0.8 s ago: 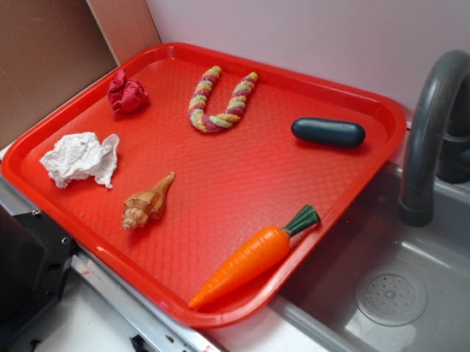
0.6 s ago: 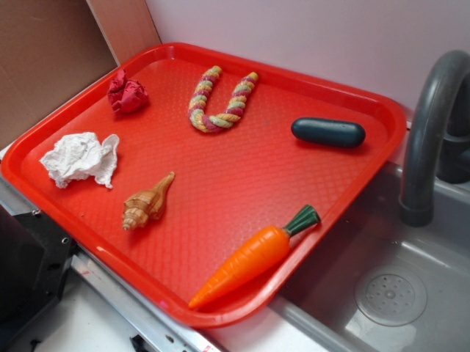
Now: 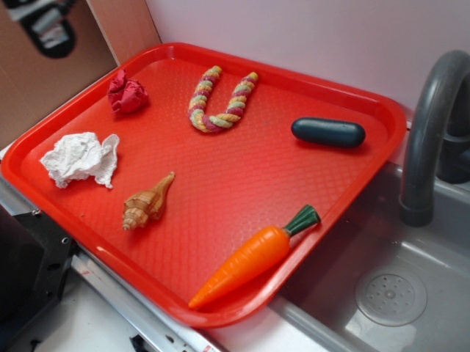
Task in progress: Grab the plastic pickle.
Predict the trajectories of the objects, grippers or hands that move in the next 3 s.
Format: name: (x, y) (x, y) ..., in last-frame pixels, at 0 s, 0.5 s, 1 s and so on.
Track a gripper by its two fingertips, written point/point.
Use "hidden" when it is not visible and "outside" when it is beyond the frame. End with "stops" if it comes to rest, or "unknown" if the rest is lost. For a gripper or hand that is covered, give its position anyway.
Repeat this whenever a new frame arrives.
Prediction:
dark green plastic pickle: (328, 132) (328, 132) (328, 132) (328, 132) (280, 109) (219, 79) (158, 50)
robot's right gripper: (55, 9)/(77, 36) (195, 20)/(214, 62) (286, 70)/(296, 116) (326, 112)/(327, 156) (322, 126)/(322, 155) (248, 86)/(262, 110) (147, 50)/(175, 68)

